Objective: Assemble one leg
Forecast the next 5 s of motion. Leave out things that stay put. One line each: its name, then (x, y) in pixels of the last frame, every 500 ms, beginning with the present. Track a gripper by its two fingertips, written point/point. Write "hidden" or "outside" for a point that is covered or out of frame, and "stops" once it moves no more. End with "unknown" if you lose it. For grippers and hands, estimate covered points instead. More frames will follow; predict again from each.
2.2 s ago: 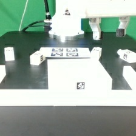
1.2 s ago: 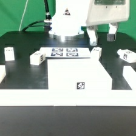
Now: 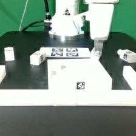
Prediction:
white square tabletop: (78, 74) (78, 74) (78, 74) (78, 74) (78, 75) (77, 76) (79, 76) (86, 77) (95, 78) (100, 79) (102, 80)
gripper: (98, 55)/(98, 50) (93, 57)/(93, 52) (81, 61)/(78, 55) (78, 67)/(76, 59) (78, 69)/(77, 62) (78, 66)/(77, 65) (78, 66)/(77, 65) (85, 66)/(85, 65) (94, 68)/(94, 67) (101, 70)/(100, 69) (101, 70)/(100, 69)

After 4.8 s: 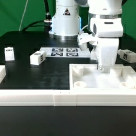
gripper: (100, 70)/(100, 69) (101, 72)/(99, 67) (102, 74)/(98, 66) (109, 63)/(107, 56) (114, 57)/(114, 51) (112, 55)/(123, 50) (123, 53)/outside (124, 52)/outside (121, 53)/(135, 50) (122, 51)/outside (120, 55)/(135, 54)

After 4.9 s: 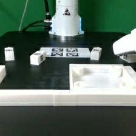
white table leg with tags: (128, 56) (127, 56) (125, 56) (125, 56) (127, 42) (128, 42) (122, 38) (120, 40) (120, 43) (125, 48) (129, 51)
gripper: (121, 54)/(135, 53) (119, 57)/(133, 56) (123, 57)/(129, 56) (122, 57)/(129, 56) (124, 41)/(131, 41) (128, 44)/(135, 44) (118, 38)/(126, 37) (114, 38)/(121, 37) (117, 41)/(124, 40) (119, 47)/(127, 46) (124, 46)/(132, 45)

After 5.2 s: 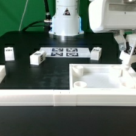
white table leg with tags: (130, 52) (131, 56) (132, 63) (132, 68) (130, 71) (129, 71) stops
gripper: (127, 50)/(135, 49) (127, 54)/(135, 54) (129, 61)/outside (129, 67)/outside (127, 69)/(135, 68) (125, 71)/(134, 69) (119, 71)/outside (119, 69)/outside (122, 62)/outside (125, 64)/outside (131, 64)/outside

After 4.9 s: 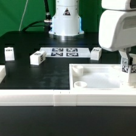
white square tabletop: (102, 80) (102, 78) (101, 76) (101, 76) (101, 77) (102, 78) stops
white table leg with tags: (129, 71) (127, 69) (126, 67) (125, 67) (123, 68) (127, 69) (128, 70) stops
gripper: (129, 64)/outside (131, 64)/outside (126, 63)/outside (116, 61)/(129, 61) (117, 61)/(127, 62) (121, 60)/(129, 62) (117, 61)/outside (116, 64)/outside (118, 67)/outside (124, 67)/outside (124, 67)/(135, 66)

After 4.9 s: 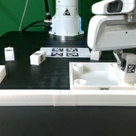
gripper: (125, 67)/(135, 65) (123, 66)/(135, 66) (122, 66)/(133, 68) (125, 66)/(132, 69) (122, 64)/outside (118, 66)/outside (116, 68)/outside (123, 68)/(135, 67) (123, 68)/(135, 68) (122, 67)/(133, 70) (125, 67)/(131, 71)

